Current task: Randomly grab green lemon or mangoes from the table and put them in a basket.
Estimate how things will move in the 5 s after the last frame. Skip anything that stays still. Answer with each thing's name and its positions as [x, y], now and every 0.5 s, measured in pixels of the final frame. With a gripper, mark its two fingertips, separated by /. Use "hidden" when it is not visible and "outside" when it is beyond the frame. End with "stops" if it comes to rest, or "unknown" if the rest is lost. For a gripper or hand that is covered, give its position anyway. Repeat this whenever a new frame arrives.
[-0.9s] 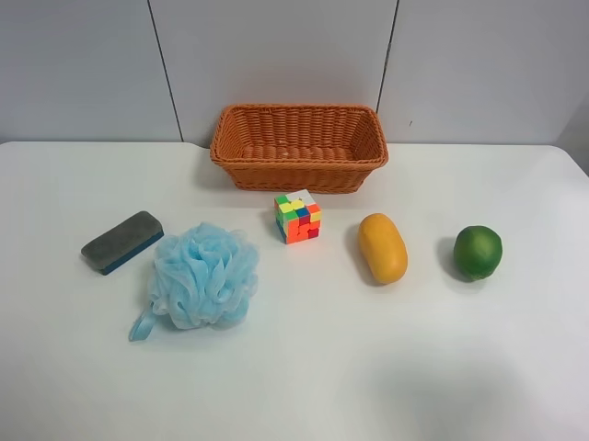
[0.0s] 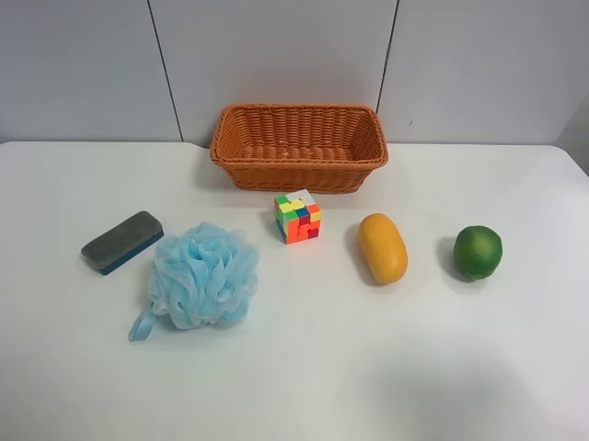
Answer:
green lemon: [478, 253] [478, 253] [478, 253] [478, 253] [478, 253] [478, 253] [476, 253] [486, 242] [500, 151] [438, 99] [364, 104]
black gripper: outside outside [555, 171]/[587, 167] [501, 210]/[560, 204] [452, 250]/[519, 240] [444, 263]/[506, 251] [448, 262]/[499, 251] [458, 250]/[507, 239] [467, 159]/[525, 151] [408, 105]/[460, 99] [342, 109]/[381, 104]

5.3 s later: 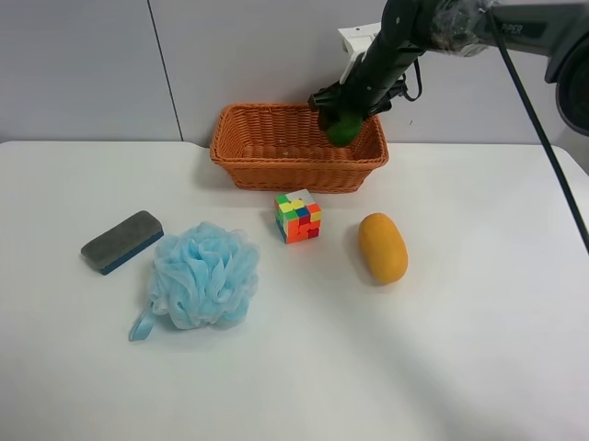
green lemon: [342, 126] [340, 138] [328, 144] [327, 142] [330, 142] stops

